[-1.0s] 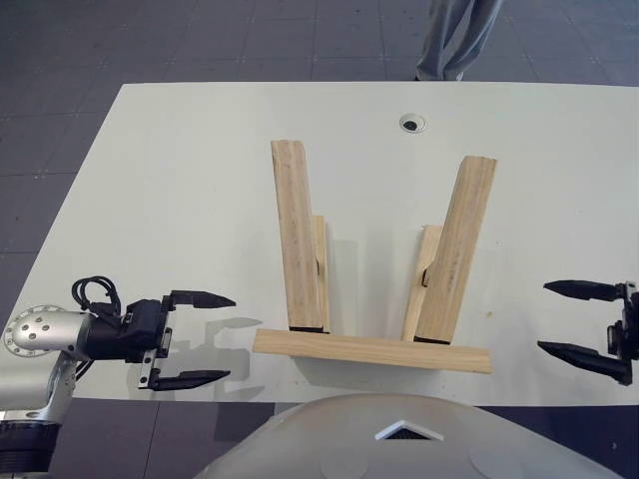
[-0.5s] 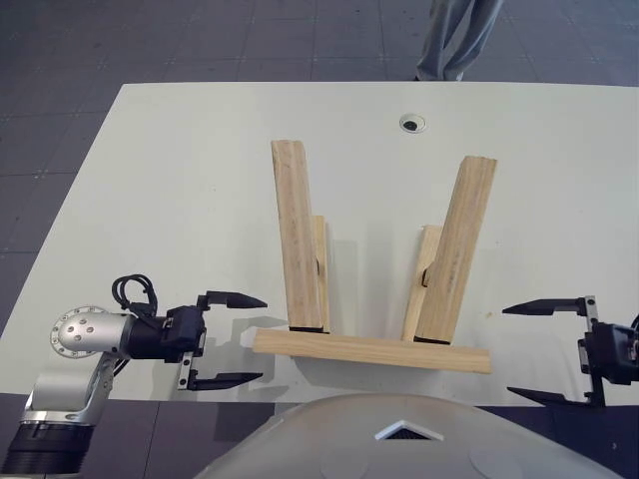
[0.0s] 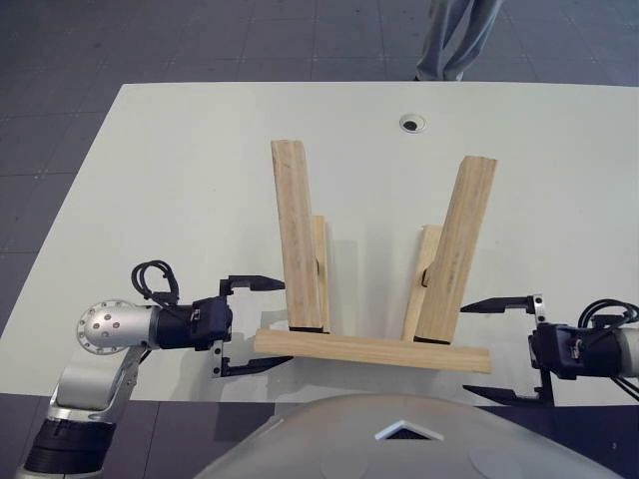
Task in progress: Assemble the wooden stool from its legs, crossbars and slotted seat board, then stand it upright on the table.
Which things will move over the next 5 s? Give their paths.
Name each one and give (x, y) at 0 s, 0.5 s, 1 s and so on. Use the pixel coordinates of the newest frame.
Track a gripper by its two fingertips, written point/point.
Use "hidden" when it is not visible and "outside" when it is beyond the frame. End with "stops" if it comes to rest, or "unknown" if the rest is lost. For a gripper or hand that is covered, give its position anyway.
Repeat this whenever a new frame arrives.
wooden stool: (372, 289) (373, 281) (366, 265) (357, 253) (352, 240) (351, 228) (354, 198) (356, 176) (360, 168) (365, 176) (364, 175)
left gripper: (286, 285)/(294, 357) (290, 298)/(295, 343) (284, 306)/(293, 333) (272, 293)/(285, 317) (262, 269)/(272, 290) (250, 242)/(257, 259) (250, 198)/(253, 191) (251, 170)/(254, 148) (251, 164)/(247, 117) (231, 183)/(220, 109) (137, 168)/(165, 123)
right gripper: (460, 309)/(462, 386) (453, 321)/(451, 366) (452, 315)/(447, 341) (448, 293)/(441, 319) (452, 262)/(448, 284) (469, 228)/(470, 244) (478, 191)/(482, 183) (471, 158)/(474, 136) (473, 151)/(472, 113) (473, 157)/(467, 106) (420, 53)/(412, 30)

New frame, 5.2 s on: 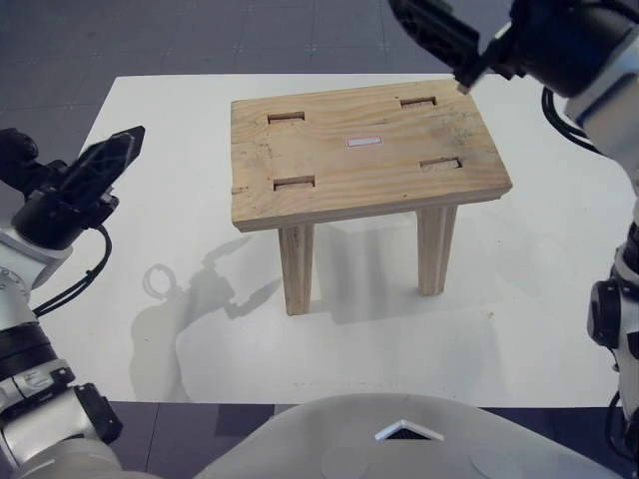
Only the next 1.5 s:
wooden stool: (363, 175) (367, 182) (371, 189) (374, 195)
left gripper: (100, 163)/(143, 128) (140, 142)/(127, 120) (181, 121)/(111, 113) (214, 104)/(98, 107)
right gripper: (399, 12)/(389, 0) (416, 11)/(436, 0) (433, 9)/(484, 0) (446, 8)/(521, 0)

